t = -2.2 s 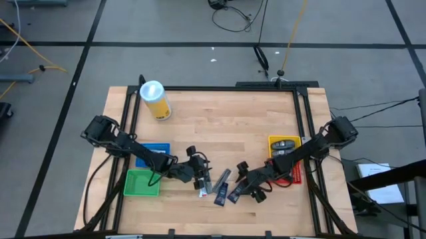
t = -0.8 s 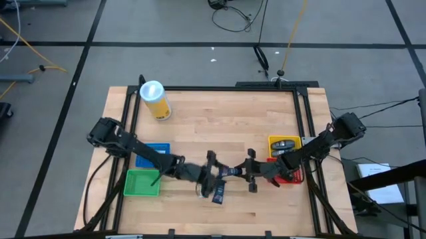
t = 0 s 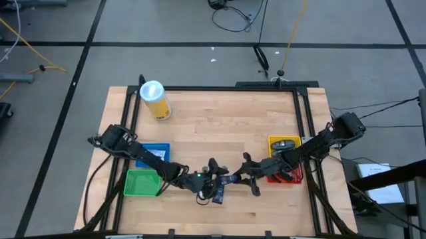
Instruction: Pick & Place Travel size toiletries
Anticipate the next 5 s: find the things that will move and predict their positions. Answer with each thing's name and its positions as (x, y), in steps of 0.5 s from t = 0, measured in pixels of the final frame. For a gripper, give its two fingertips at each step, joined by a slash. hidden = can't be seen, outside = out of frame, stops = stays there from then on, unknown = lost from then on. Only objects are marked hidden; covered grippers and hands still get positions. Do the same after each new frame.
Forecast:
dark blue tube: (228, 180) (227, 181) (226, 183) (213, 184) (189, 187) hidden hidden hidden hidden hidden (147, 184)
robot's left gripper: (230, 172)/(227, 181) (230, 178)/(229, 182) (228, 182)/(228, 183) (211, 184)/(211, 185) (190, 188)/(190, 189) (150, 189)/(150, 190) (133, 177)/(134, 178) (133, 179)/(135, 179) (139, 174)/(144, 178) (177, 163)/(183, 172) (228, 188)/(227, 200)
robot's right gripper: (233, 182)/(232, 176) (233, 183)/(231, 177) (234, 185)/(231, 176) (234, 178)/(233, 167) stops

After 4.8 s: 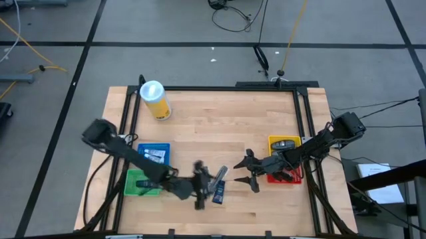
dark blue tube: (219, 193) hidden hidden hidden hidden (221, 188) hidden hidden (146, 178) (146, 178) hidden
robot's left gripper: (218, 179)/(219, 191) (227, 180)/(229, 191) (221, 179)/(227, 187) (219, 183)/(225, 191) (222, 186)/(224, 189) (221, 191)/(222, 193) (182, 194)/(182, 196) (152, 181)/(152, 184) (141, 185)/(142, 188) (142, 182)/(142, 187) (142, 178)/(146, 189)
robot's right gripper: (234, 179)/(233, 168) (237, 184)/(236, 172) (240, 187)/(239, 176) stops

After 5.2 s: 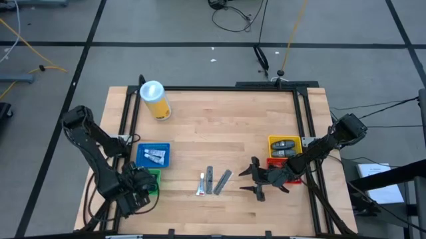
robot's left gripper: (143, 177)/(148, 188) (142, 176)/(148, 190) (155, 185)/(161, 199) (195, 168)/(200, 185) (223, 189)/(221, 207) (224, 197)/(223, 206) (219, 197)/(219, 198) (219, 195)/(219, 196) (214, 195)/(214, 195) stops
robot's right gripper: (239, 187)/(238, 176) (240, 188)/(238, 176) (239, 186)/(238, 175) (239, 189)/(238, 177) (232, 193)/(230, 181) (228, 179)/(227, 170) (228, 177)/(229, 169) (230, 179)/(230, 171) (230, 178)/(230, 170) (230, 179)/(230, 171) (233, 183)/(233, 176)

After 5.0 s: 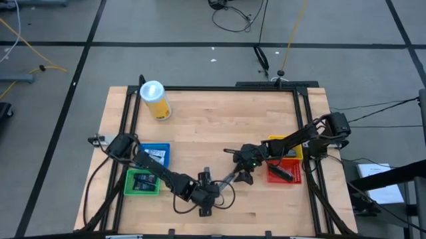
gray wrapped comb: (225, 183) (226, 184) (228, 182) (230, 181) hidden hidden hidden (244, 177) (267, 173) (284, 170) (283, 173)
gray wrapped comb: (208, 180) (208, 180) (201, 169) stops
robot's left gripper: (215, 192)/(216, 193) (214, 193)/(214, 194) (216, 185)/(216, 186) (231, 188)/(232, 189) (230, 179)/(230, 180) (231, 180)/(231, 181) (232, 182)/(233, 183) (230, 189)/(231, 190) (220, 192)/(220, 193) (221, 189)/(222, 190) (222, 187)/(222, 188)
robot's right gripper: (233, 183)/(233, 176) (234, 180)/(235, 172) (236, 182)/(236, 174) (240, 181)/(241, 173) (241, 185)/(241, 177) (238, 185)/(238, 176) (238, 184)/(237, 177) (238, 177)/(238, 176) (281, 177)/(281, 177) (288, 176)/(289, 175) (286, 187)/(286, 181)

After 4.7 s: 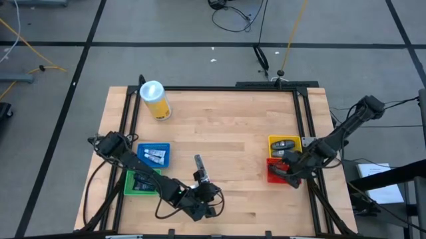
gray wrapped comb: (201, 169) (201, 169) (201, 169) hidden hidden hidden hidden (232, 181) (234, 182) (234, 182) hidden
robot's left gripper: (221, 189)/(222, 190) (222, 187)/(222, 188) (210, 177)/(210, 178) (193, 162)/(193, 162) (203, 165)/(203, 165) (208, 165)/(208, 165) (204, 161)/(205, 161) (232, 169)/(232, 169) (231, 189)/(231, 189) (231, 189)/(231, 189) (236, 191)/(236, 191)
robot's right gripper: (285, 178)/(285, 176) (285, 189)/(283, 182) (264, 187)/(261, 180) (246, 196)/(244, 189) (245, 195)/(242, 188) (244, 194)/(242, 187) (244, 194)/(242, 187) (244, 193)/(242, 186) (241, 187)/(241, 180) (241, 181)/(241, 173) (240, 183)/(241, 173)

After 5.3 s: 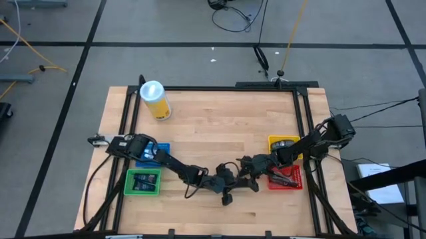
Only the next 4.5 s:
gray wrapped comb: hidden hidden hidden hidden hidden (256, 175) (286, 172) stops
robot's left gripper: (236, 186)/(236, 186) (236, 185)/(236, 185) (236, 185)/(236, 185) (236, 185)/(236, 185) (232, 195)/(232, 196) (225, 187)/(225, 188) (226, 186)/(226, 187) (226, 186)/(226, 186) (227, 186)/(227, 187) (215, 189)/(215, 190)
robot's right gripper: (239, 188)/(239, 179) (240, 196)/(237, 187) (243, 197)/(240, 188) (243, 191)/(242, 187) (249, 181)/(248, 180) (259, 177)/(259, 177) (300, 179)/(300, 179) (290, 178)/(290, 177) (287, 176)/(289, 167) (255, 198)/(251, 189)

